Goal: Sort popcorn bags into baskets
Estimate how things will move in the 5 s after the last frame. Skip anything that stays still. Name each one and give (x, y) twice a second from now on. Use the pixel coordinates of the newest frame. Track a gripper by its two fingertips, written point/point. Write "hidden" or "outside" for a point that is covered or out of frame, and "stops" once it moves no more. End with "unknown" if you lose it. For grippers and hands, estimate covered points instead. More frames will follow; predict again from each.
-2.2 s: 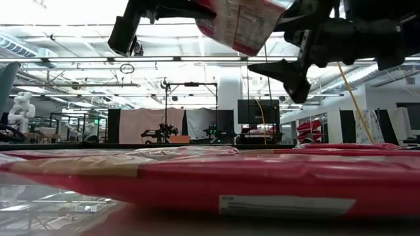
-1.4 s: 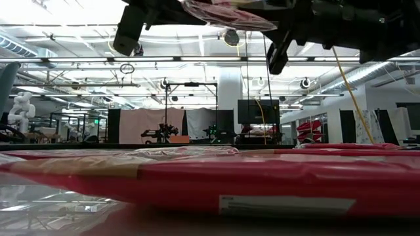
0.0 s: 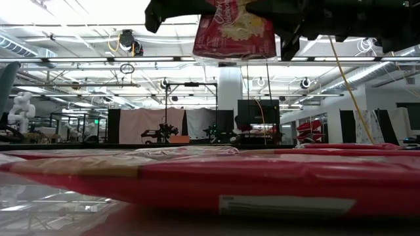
red popcorn bag: (236, 20) (235, 16) (235, 15) (234, 14) (200, 9) (69, 3) (15, 7) (2, 49) hidden hidden hidden
robot's left gripper: (215, 12)/outside outside (215, 16)/outside (226, 2)/outside outside outside outside outside outside outside outside
robot's right gripper: (247, 4)/(247, 5) outside/(248, 0) outside/(248, 1) outside outside/(245, 13) (250, 23)/(245, 38) (251, 37)/(247, 50) (253, 46)/(248, 59) (252, 41)/(247, 54) (250, 30)/(246, 46) (245, 69)/(246, 80)

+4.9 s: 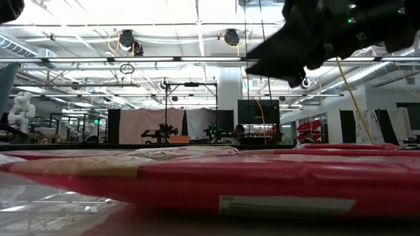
red popcorn bag: (182, 153) (182, 153) (182, 153) (182, 153) (182, 153) (183, 153) (183, 144) (181, 127) (180, 114) (178, 111) (175, 105)
robot's left gripper: outside outside (121, 35)/(123, 33) (161, 54)/(163, 52) (174, 129)/(176, 130) (170, 151)/(172, 153) (171, 151)/(173, 153) (180, 67)/(181, 65) (181, 60)/(180, 59) (183, 101)/(186, 105) (183, 93)/(184, 94)
robot's right gripper: (246, 57)/(246, 71) (238, 73)/(240, 79) (209, 131)/(212, 132) (247, 139)/(240, 131) (250, 146)/(239, 133) (241, 162)/(229, 145) (226, 151)/(221, 142) (219, 123)/(219, 123) (212, 80)/(212, 80) (210, 80)/(210, 80) (217, 58)/(218, 61)

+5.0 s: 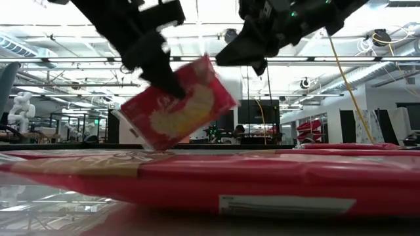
red popcorn bag: (175, 105) (150, 33) (85, 1) hidden hidden hidden hidden hidden hidden hidden hidden
robot's left gripper: (183, 93)/(184, 94) (163, 9)/(163, 6) outside outside outside outside outside (2, 0)/outside (85, 2)/outside (119, 23)/(121, 21) (138, 39)/(140, 38)
robot's right gripper: (217, 58)/(218, 61) (238, 45)/(238, 53) (255, 47)/(253, 54) (257, 44)/(254, 51) (257, 44)/(254, 51) (257, 44)/(254, 51) (257, 44)/(254, 51) (263, 34)/(260, 45) (303, 67)/(303, 71) (358, 120)/(351, 107) (381, 149)/(368, 131)

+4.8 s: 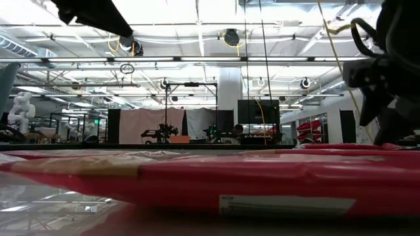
red popcorn bag: (349, 147) (349, 147) (332, 139) (295, 106) (259, 66) (231, 48) (203, 31) (213, 6) hidden hidden hidden
robot's left gripper: (131, 37)/(133, 36) (147, 41)/(148, 40) (148, 43)/(150, 42) (179, 46)/(181, 45) (213, 31)/(219, 25) (220, 45)/(220, 43) (196, 3)/(196, 2) outside outside outside outside
robot's right gripper: (374, 139)/(361, 120) (379, 153)/(372, 139) (359, 140)/(358, 139) (321, 94)/(321, 94) (297, 72)/(297, 72) (281, 69)/(281, 69) (278, 49)/(277, 54) (259, 13)/(257, 28) outside outside outside

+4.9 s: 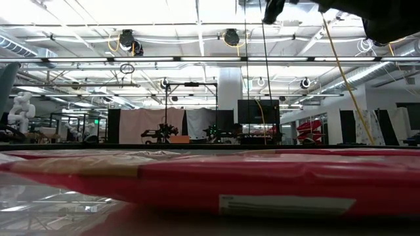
red popcorn bag: hidden (210, 9) (211, 34) (212, 35) (196, 22) (89, 2) hidden hidden hidden hidden hidden
robot's left gripper: outside outside (202, 20)/outside (223, 29)/(225, 16) (201, 4)/outside outside outside outside outside outside outside
robot's right gripper: outside (224, 26)/(224, 27) (229, 52)/(229, 53) (229, 55)/(229, 56) (225, 41)/(225, 52) (228, 56)/(228, 66) (227, 63)/(228, 71) (228, 64)/(229, 72) (228, 64)/(229, 72) (230, 53)/(230, 64) (240, 10)/(237, 31)

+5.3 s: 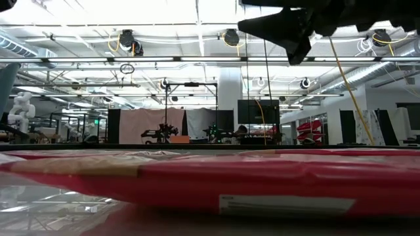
red popcorn bag: (91, 156) (91, 156) (91, 156) (91, 156) (87, 155) (100, 141) (116, 123) (131, 107) (145, 88) (172, 25) (176, 1)
robot's left gripper: outside outside (107, 23)/(111, 17) (118, 23)/(122, 17) (124, 23)/(128, 16) (133, 59)/(137, 53) (147, 82)/(149, 66) (152, 80)/(150, 69) (161, 58)/(161, 57) outside outside
robot's right gripper: (241, 1)/(239, 26) (224, 34)/(230, 44) (175, 84)/(185, 96) (173, 147)/(181, 144) (174, 170)/(176, 169) (181, 115)/(181, 115) (183, 66)/(183, 66) (179, 58)/(179, 58) (188, 38)/(189, 38) (249, 13)/(252, 23) (237, 1)/(238, 25)

